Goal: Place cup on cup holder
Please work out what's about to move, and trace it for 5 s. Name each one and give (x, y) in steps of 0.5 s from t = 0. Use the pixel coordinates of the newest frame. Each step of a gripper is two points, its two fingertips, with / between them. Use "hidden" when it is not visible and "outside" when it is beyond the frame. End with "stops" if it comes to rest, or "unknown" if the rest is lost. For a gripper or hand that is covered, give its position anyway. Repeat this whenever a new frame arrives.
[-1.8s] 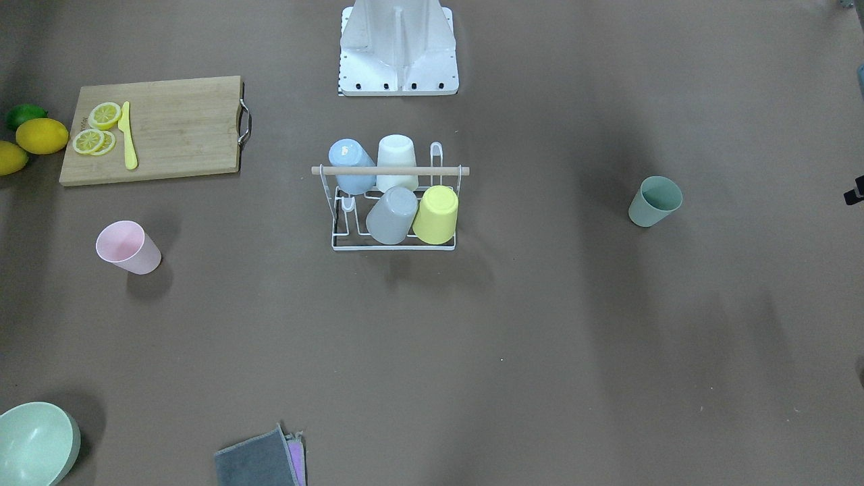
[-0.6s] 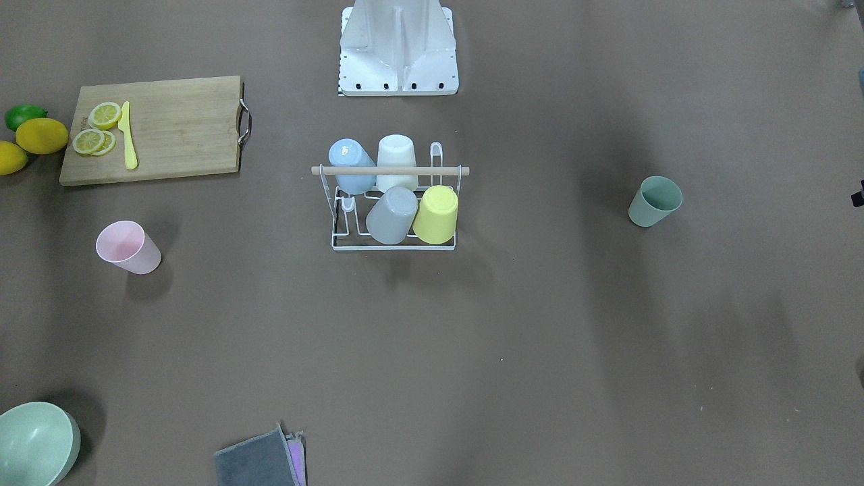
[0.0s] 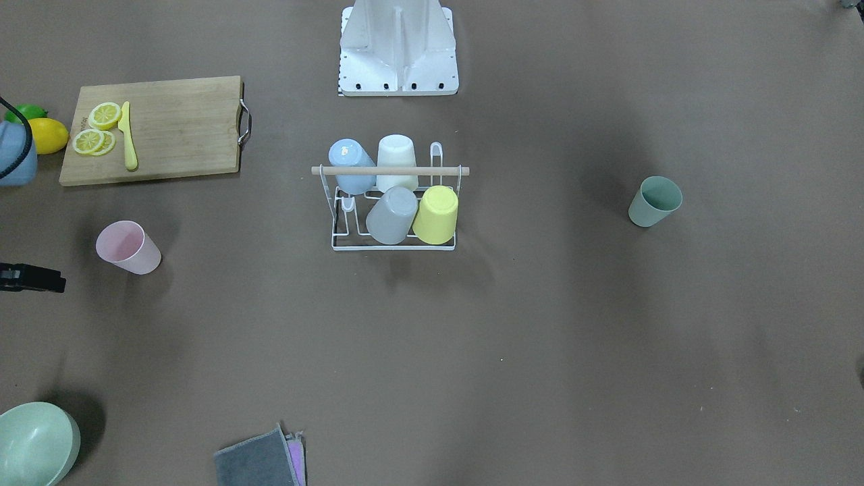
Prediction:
robot's left gripper: outside outside outside outside outside/(854, 312) (815, 284)/(762, 294) (746, 263)/(695, 273) (701, 237)/(654, 245) (688, 215)/(642, 222) (682, 209)/(636, 215) (671, 203)/(626, 207)
robot's right gripper: (61, 285)/(2, 284) (106, 308)/(48, 307) (134, 298)/(78, 297) (141, 277)/(86, 281) (138, 270)/(85, 276) (149, 268)/(97, 274) (160, 263)/(111, 266) (158, 256)/(109, 262) (160, 251)/(115, 257) (159, 247)/(122, 251) (145, 256)/(108, 264)

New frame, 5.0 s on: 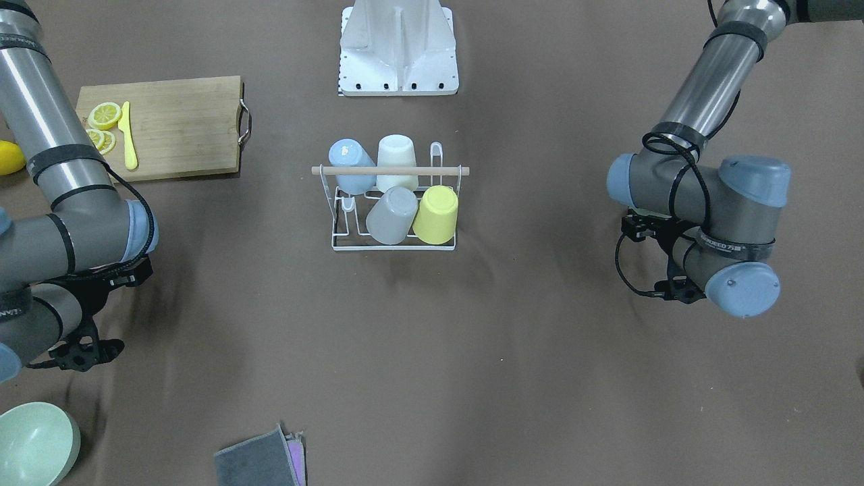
pink cup: hidden hidden hidden (121, 265) (107, 258) (93, 252) (144, 247) (203, 242) (249, 229) (288, 210) (326, 192)
green cup: hidden hidden hidden hidden hidden (748, 278) (781, 305) (818, 335) (796, 320) (739, 277) (682, 234)
robot's left gripper: (672, 204)/(627, 208) (669, 191)/(626, 194) (663, 186)/(629, 188) (668, 191)/(635, 194) (700, 227)/(666, 230) (742, 273)/(707, 276) (767, 313)/(733, 316) (811, 344)/(777, 344) (855, 371)/(820, 363) (827, 355)/(790, 329) (735, 281)/(699, 243)
robot's right gripper: (147, 256)/(110, 262) (146, 265)/(115, 282) (147, 272)/(131, 297) (147, 251)/(150, 291) (124, 231)/(140, 283) (104, 224)/(118, 277) (155, 216)/(163, 264) (210, 208)/(217, 251) (268, 200)/(278, 240) (318, 178)/(332, 213) (343, 154)/(359, 186)

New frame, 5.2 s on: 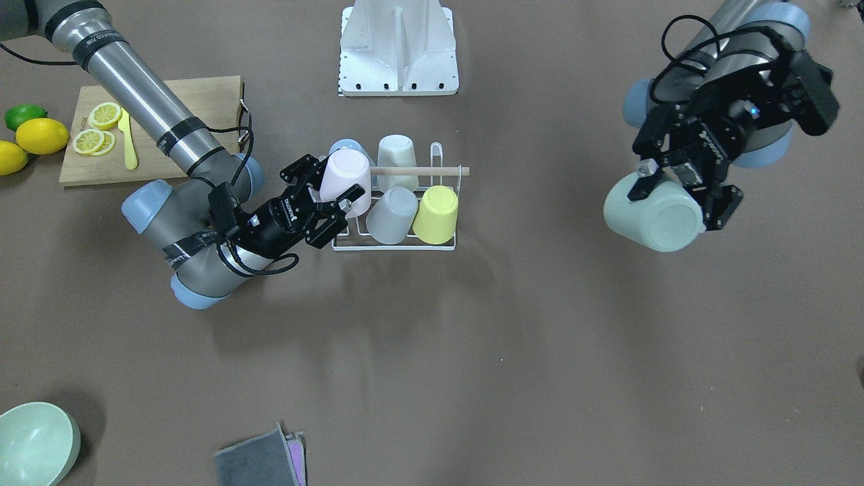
pink cup: (346, 182) (342, 186) (338, 189) (345, 203) (349, 210) stops
green cup: (653, 212) (568, 179) (483, 147) (455, 139) (450, 142) (446, 146) (444, 153) (444, 162) stops
robot's left gripper: (666, 249)/(630, 209) (549, 210)/(513, 176) (483, 174)/(449, 144) (462, 161)/(429, 134) (461, 171)/(428, 147) (454, 168)/(421, 144) (456, 174)/(424, 150) (468, 175)/(426, 143) (478, 178)/(434, 145) (549, 214)/(500, 184) (677, 282)/(619, 259)
robot's right gripper: (345, 151)/(361, 183) (342, 154)/(358, 186) (339, 158)/(354, 191) (334, 158)/(352, 199) (323, 167)/(340, 215) (277, 207)/(294, 271) (208, 273)/(235, 344) (200, 307)/(228, 344) (224, 293)/(232, 308) (228, 261)/(214, 270) (190, 228)/(149, 243)

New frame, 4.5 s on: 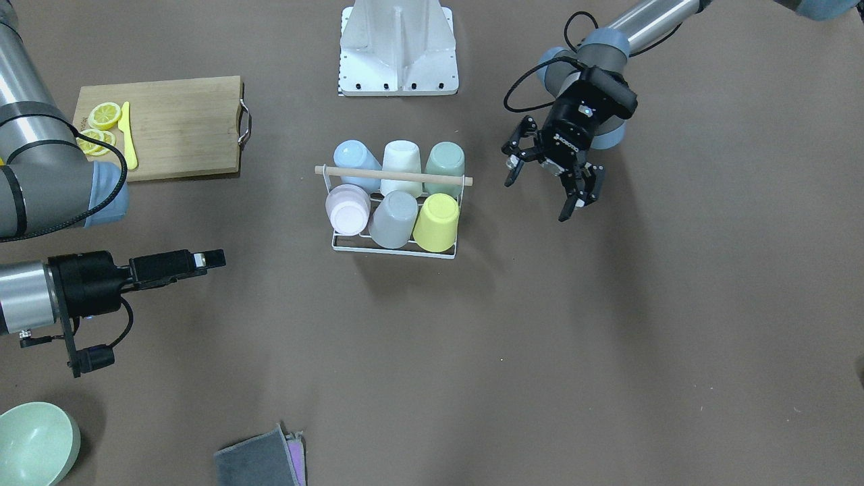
robot's left gripper: (558, 219)/(508, 189) (686, 286)/(628, 265) (763, 322)/(706, 313) (810, 309)/(756, 309) (854, 276)/(799, 272) outside/(851, 233) outside outside/(859, 164) outside/(862, 154) outside/(853, 167) outside/(851, 171)
robot's right gripper: (228, 258)/(211, 267) (183, 226)/(141, 243) (105, 228)/(52, 251) outside outside outside outside outside stops

